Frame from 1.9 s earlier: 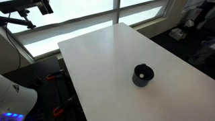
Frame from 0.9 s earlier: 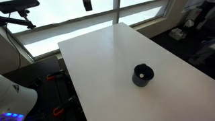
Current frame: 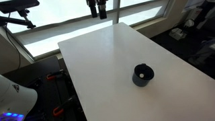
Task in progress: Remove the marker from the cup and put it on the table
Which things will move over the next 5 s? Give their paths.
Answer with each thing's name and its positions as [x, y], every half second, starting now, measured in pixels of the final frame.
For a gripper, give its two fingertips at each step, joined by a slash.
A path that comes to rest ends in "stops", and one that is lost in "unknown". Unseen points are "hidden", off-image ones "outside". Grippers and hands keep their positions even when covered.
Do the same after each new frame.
gripper: [104, 19]/[96, 17] [130, 40]/[113, 38] [144, 48]/[125, 43] [139, 51]/[122, 46] [144, 52]/[128, 47] [151, 62]/[135, 56] [153, 68]/[137, 61] [155, 70]/[140, 63] [152, 75]/[141, 67] [153, 76]/[141, 67] [153, 72]/[140, 63]

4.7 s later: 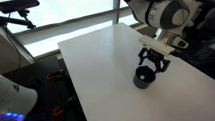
marker with white end and red cap: [143, 79] [143, 79] [143, 79] [143, 79] [143, 79] [143, 80] [143, 79] [144, 73] [144, 52] [137, 38] [128, 50]
gripper: [153, 75]/[141, 65] [152, 70]/[139, 61] [150, 72]/[138, 63] [153, 78]/[141, 69] [149, 81]/[138, 72] [148, 80]/[138, 73] [143, 79]/[140, 77] [144, 75]/[141, 72] [145, 50]/[141, 48] [137, 36]/[134, 36] [126, 52]/[124, 51]

